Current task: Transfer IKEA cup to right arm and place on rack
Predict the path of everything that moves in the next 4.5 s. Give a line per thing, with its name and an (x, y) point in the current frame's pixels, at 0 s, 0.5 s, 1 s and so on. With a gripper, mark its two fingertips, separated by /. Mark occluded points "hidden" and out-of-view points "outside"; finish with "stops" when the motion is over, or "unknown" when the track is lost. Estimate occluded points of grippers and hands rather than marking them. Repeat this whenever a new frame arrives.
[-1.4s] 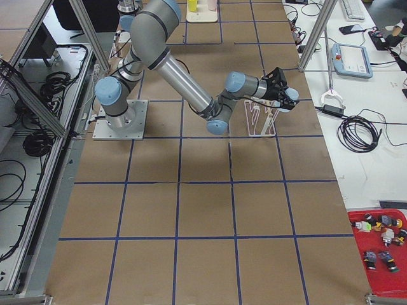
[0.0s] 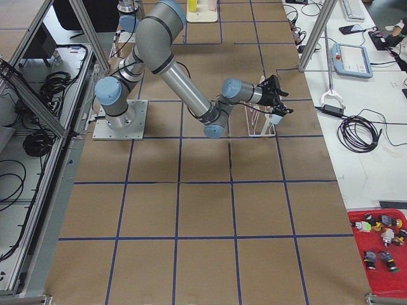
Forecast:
robot's right gripper: (289, 96)/(293, 111) (291, 85)/(296, 101) (273, 76)/(275, 93) (239, 54)/(240, 69) (219, 41)/(218, 53) (214, 35)/(213, 47) (213, 37)/(211, 49) (213, 42)/(211, 54) stops

